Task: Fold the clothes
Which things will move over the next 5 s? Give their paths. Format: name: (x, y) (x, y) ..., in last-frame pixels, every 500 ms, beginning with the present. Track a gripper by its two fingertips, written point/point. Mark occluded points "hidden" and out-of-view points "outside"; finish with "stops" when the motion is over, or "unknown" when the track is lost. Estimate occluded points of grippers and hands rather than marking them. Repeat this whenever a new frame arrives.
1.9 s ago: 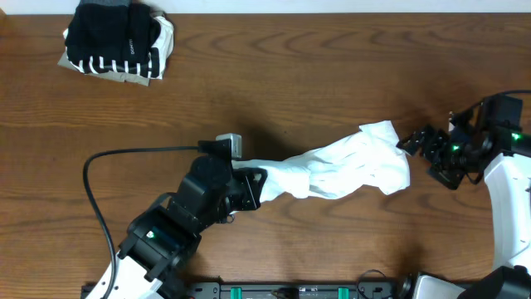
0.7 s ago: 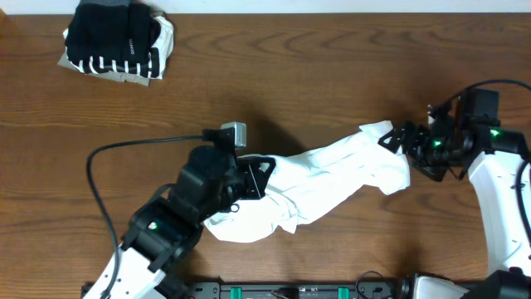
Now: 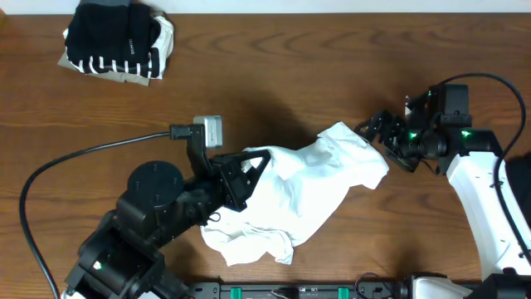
white t-shirt with robot print: (290, 194) (287, 199) (285, 205) (283, 209) (280, 213) (278, 215) (278, 215) (278, 215) (288, 210) (301, 203) (312, 196)
robot's left gripper: (268, 153)/(269, 153) (275, 159)/(275, 159) (271, 172)/(272, 172) (264, 178)/(265, 178) (245, 178)/(246, 178) (247, 177)/(248, 176) (246, 177)/(247, 176) (246, 178)/(247, 178) (240, 179)/(241, 179) (241, 175)/(242, 175) (255, 157)/(256, 156)
robot's right gripper: (356, 128)/(382, 150) (331, 124)/(357, 146) (332, 115)/(359, 131) (312, 140)/(341, 140) (292, 166)/(322, 155) (297, 181)/(322, 169) (295, 192)/(314, 181) (312, 179)/(314, 178) (367, 139)/(367, 139) (425, 142)/(425, 142) (449, 147)/(449, 147)

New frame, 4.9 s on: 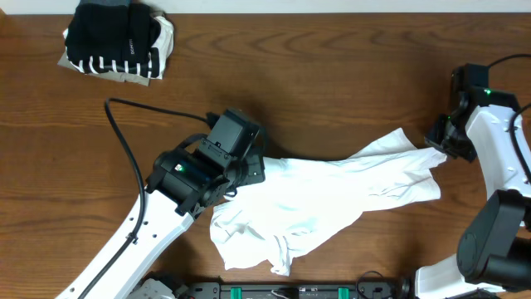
white t-shirt with robot print: (312, 198) (314, 187) (315, 177) (286, 173) (260, 171) (258, 177) stops
robot's left gripper: (252, 162)/(253, 162) (262, 139)/(263, 139) (249, 116)/(250, 116) (222, 80)/(223, 80) (223, 77)/(224, 77) (225, 94)/(227, 94) (223, 99)/(225, 99) stops
robot's right gripper: (448, 150)/(448, 150) (474, 130)/(474, 130) (487, 132)/(487, 132) (498, 115)/(498, 115) (457, 102)/(476, 115) (379, 114)/(408, 126) (354, 139)/(377, 147) (352, 156)/(377, 163) (346, 169)/(364, 174) (353, 173)/(373, 177) (356, 166)/(376, 170)

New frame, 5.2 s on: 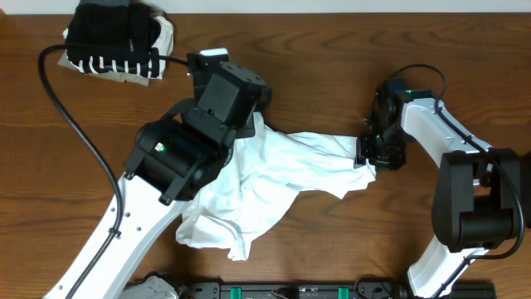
white t-shirt with robot print: (260, 178) (260, 178) (260, 178) (260, 178) (260, 178) (260, 178) (262, 175) (286, 173) (319, 173) (319, 160) (301, 139)
robot's left gripper: (224, 100)/(225, 100) (227, 100)/(229, 100) (229, 101)/(230, 100) (229, 101)/(230, 101) (229, 101)/(231, 101) (230, 102)/(231, 102) (218, 101)/(219, 101) (230, 108)/(231, 108) (257, 125)/(258, 125) (234, 57)/(235, 57) (233, 8)/(235, 8)
robot's right gripper: (356, 166)/(375, 169) (363, 156)/(394, 163) (343, 179)/(374, 185) (339, 177)/(366, 183) (338, 173)/(365, 180) (347, 180)/(347, 180) (366, 144)/(366, 144) (418, 118)/(418, 118) (465, 108)/(465, 108) (466, 68)/(466, 68) (435, 58)/(435, 58)

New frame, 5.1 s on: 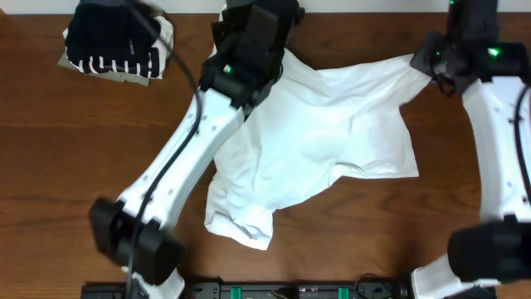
robot's left gripper: (229, 9)/(233, 8) (202, 26)/(218, 22) (193, 40)/(234, 36) (199, 76)/(250, 73) (213, 120)/(268, 121) (209, 181)/(263, 177) (223, 225)/(264, 204) (215, 236)/(245, 206) (218, 240)/(244, 208) (223, 242)/(246, 211) (227, 244)/(242, 222)
robot's right gripper: (430, 59)/(430, 59) (411, 66)/(412, 67) (401, 63)/(440, 81) (414, 92)/(460, 114) (396, 117)/(444, 134) (391, 141)/(441, 155) (376, 160)/(418, 175) (385, 152)/(426, 171) (391, 148)/(429, 169) stops

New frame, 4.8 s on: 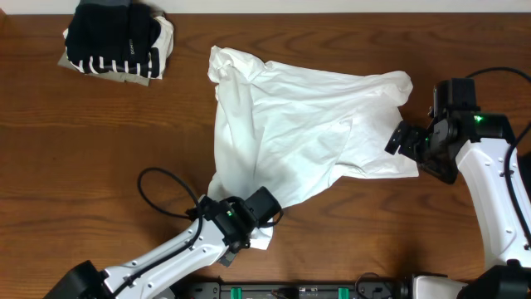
white t-shirt with robot print: (295, 135) (295, 135) (295, 135) (295, 135) (295, 135) (295, 135) (295, 135) (299, 135) (302, 135) (317, 137) (334, 141)
robot's left gripper: (224, 247)/(244, 217) (231, 239)/(238, 229) (234, 235)/(236, 232) (233, 236)/(235, 233) (234, 235)/(235, 233) (233, 235)/(235, 233) (234, 235)/(235, 232) (234, 234)/(235, 233) (249, 218)/(249, 217) (260, 199)/(260, 198) (272, 157)/(273, 157)
robot's right gripper: (391, 147)/(429, 168) (391, 148)/(430, 169) (392, 147)/(430, 168) (406, 162)/(437, 191) (407, 162)/(434, 191) (406, 170)/(426, 192) (407, 172)/(422, 188) (413, 177)/(414, 178) (422, 181)/(422, 181) (439, 166)/(439, 166) (468, 141)/(468, 141)

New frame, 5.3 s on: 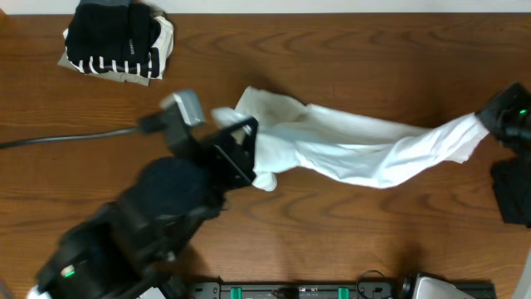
white t-shirt with robot print: (344, 143) (348, 140) (353, 137) (350, 86) (350, 51) (359, 88) (367, 137) (355, 91) (349, 110) (342, 128) (339, 140)
robot's left gripper: (253, 119)/(254, 118) (208, 41)/(210, 40) (214, 18)/(216, 17) outside outside (258, 44)/(260, 44) (229, 18)/(231, 18) outside (202, 43)/(203, 43) (230, 128)/(231, 128) (241, 173)/(242, 173)
robot's right gripper: (493, 112)/(493, 112) outside outside (508, 1)/(508, 1) outside (519, 48)/(519, 48) outside outside (511, 60)/(511, 60) (484, 115)/(484, 115) (469, 144)/(469, 144)

